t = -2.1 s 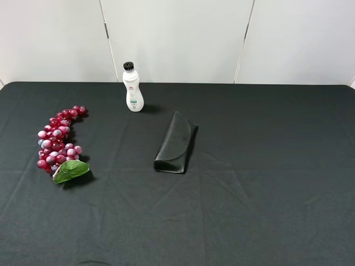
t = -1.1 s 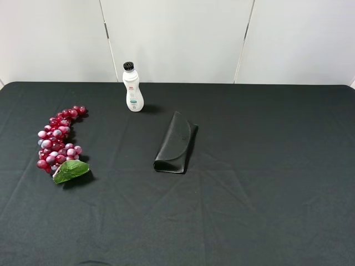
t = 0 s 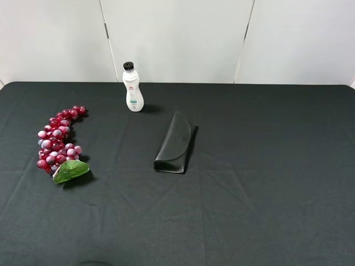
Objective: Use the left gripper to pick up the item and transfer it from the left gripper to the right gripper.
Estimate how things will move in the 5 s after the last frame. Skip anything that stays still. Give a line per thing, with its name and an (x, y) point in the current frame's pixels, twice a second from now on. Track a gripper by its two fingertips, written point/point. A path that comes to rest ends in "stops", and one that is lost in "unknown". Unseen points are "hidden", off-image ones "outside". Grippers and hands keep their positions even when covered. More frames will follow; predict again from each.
red grape bunch with green leaf: (62, 144) (62, 144) (62, 144) (62, 144) (62, 144) (62, 143) (63, 142) (62, 142) (56, 134) (38, 126) (22, 127)
left gripper: outside outside (8, 161)/(47, 145) (28, 169)/(75, 155) (39, 171)/(85, 159) (45, 169)/(83, 160) (49, 163)/(75, 157) (48, 161)/(75, 155) (37, 149)/(66, 141) (22, 129)/(49, 128) (4, 116)/(25, 119)

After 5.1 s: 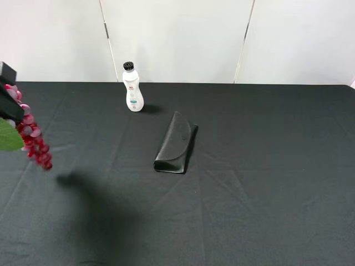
red grape bunch with green leaf: (20, 127) (32, 130) (34, 112) (49, 103) (82, 100) (117, 104) (142, 99) (164, 82) (169, 76) (172, 77) (174, 80)
left gripper: (2, 114)/(21, 118) (14, 109)/(30, 122) (9, 98)/(24, 114) (31, 90)/(43, 107) (75, 88)/(83, 107) (110, 96)/(116, 119) (134, 94)/(140, 119) (158, 81)/(166, 104) (166, 75)/(175, 98) (166, 70)/(175, 99) (162, 63)/(170, 106)
right gripper: outside outside outside outside (339, 132)/(354, 94) (305, 125)/(333, 87) (237, 119)/(275, 79) (167, 119)/(204, 75) (149, 121)/(189, 75) (162, 107)/(178, 87) (167, 104)/(176, 90)

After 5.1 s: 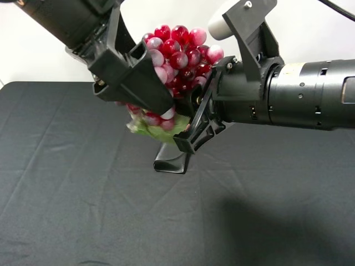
red grape bunch with green leaf: (174, 80) (169, 82) (166, 84) (165, 87) (165, 93) (165, 97) (165, 100) (163, 112) (185, 128) (223, 122) (262, 116)
left gripper: (161, 61)/(169, 108) (117, 43)/(133, 89) (42, 23)/(55, 65) (0, 22)/(3, 63) outside outside outside outside outside outside outside
right gripper: (168, 103)/(176, 91) (168, 103)/(176, 91) (167, 104)/(175, 92) (167, 105)/(175, 93) (167, 105)/(175, 93) (167, 105)/(175, 93) (166, 107)/(175, 95) (165, 119)/(173, 107) (184, 133)/(191, 121) (223, 130)/(225, 119) (263, 127)/(260, 116)

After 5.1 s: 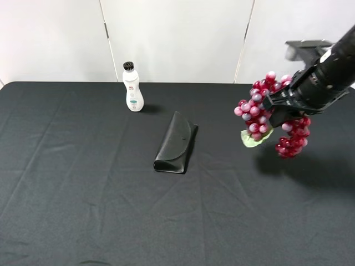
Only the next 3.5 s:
red grape bunch with green leaf: (271, 114) (264, 144) (268, 162) stops
right gripper: (272, 126)/(268, 115) (265, 161)/(272, 154) (253, 169)/(286, 163) (289, 128)/(326, 120) (308, 106)/(347, 97) outside outside outside

